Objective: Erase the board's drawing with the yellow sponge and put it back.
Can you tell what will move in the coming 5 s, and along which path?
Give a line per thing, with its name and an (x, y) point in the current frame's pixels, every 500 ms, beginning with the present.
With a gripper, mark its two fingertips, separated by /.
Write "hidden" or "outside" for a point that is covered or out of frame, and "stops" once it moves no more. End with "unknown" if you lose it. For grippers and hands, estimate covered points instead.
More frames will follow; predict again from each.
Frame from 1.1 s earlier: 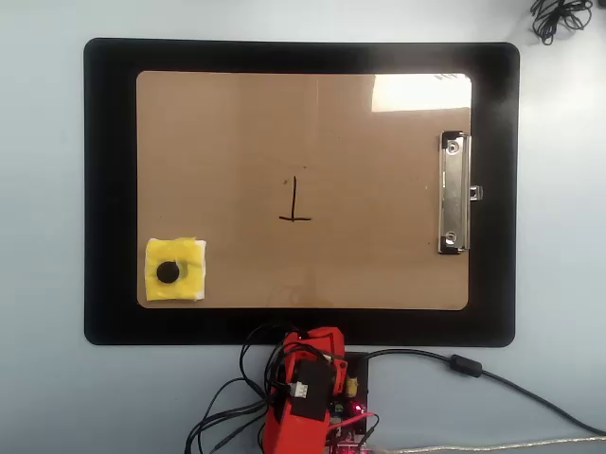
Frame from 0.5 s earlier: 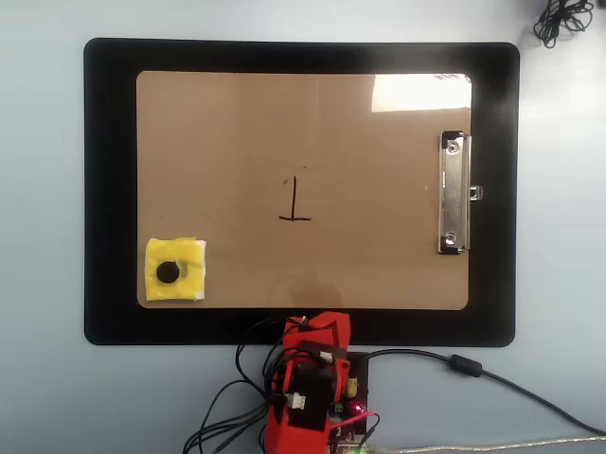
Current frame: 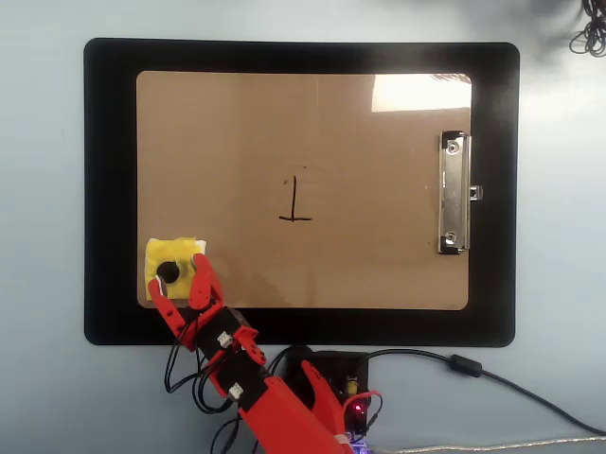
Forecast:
yellow sponge with black knob: (175, 270) (175, 270) (175, 270) (217, 256) (311, 239) (306, 217) (303, 230) (293, 186) (283, 196) (297, 267) (306, 246)
red robot gripper: (154, 280)/(197, 255) (146, 272)/(183, 246) (153, 270)/(178, 250) (198, 250)/(225, 238) (297, 223)/(326, 224) (291, 204)/(320, 203) (290, 215)/(317, 215) (280, 170)/(306, 169) (270, 179)/(295, 177) (287, 251)/(311, 250) (298, 226)/(318, 228)

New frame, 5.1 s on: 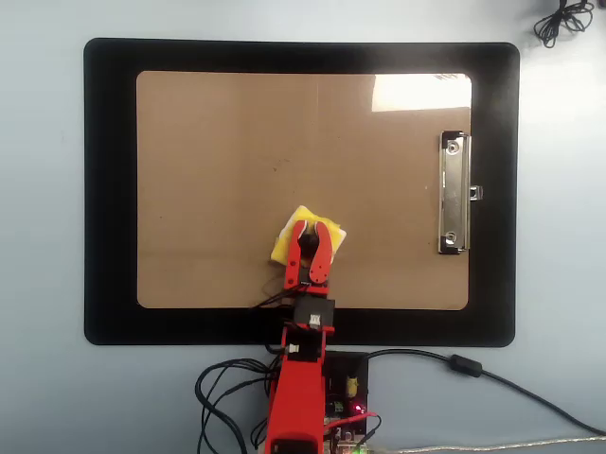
yellow sponge with black knob: (308, 242) (300, 227) (291, 211) (283, 196) (245, 217) (204, 239) (160, 261) (165, 265) stops
red robot gripper: (300, 221)/(320, 223) (291, 206)/(310, 207) (281, 190)/(300, 190) (272, 175)/(291, 173) (231, 194)/(251, 191) (187, 216)/(207, 211) (137, 242)/(159, 234) (146, 250)/(177, 239) (200, 282)/(224, 274) (253, 313)/(270, 309) (296, 339)/(308, 337)

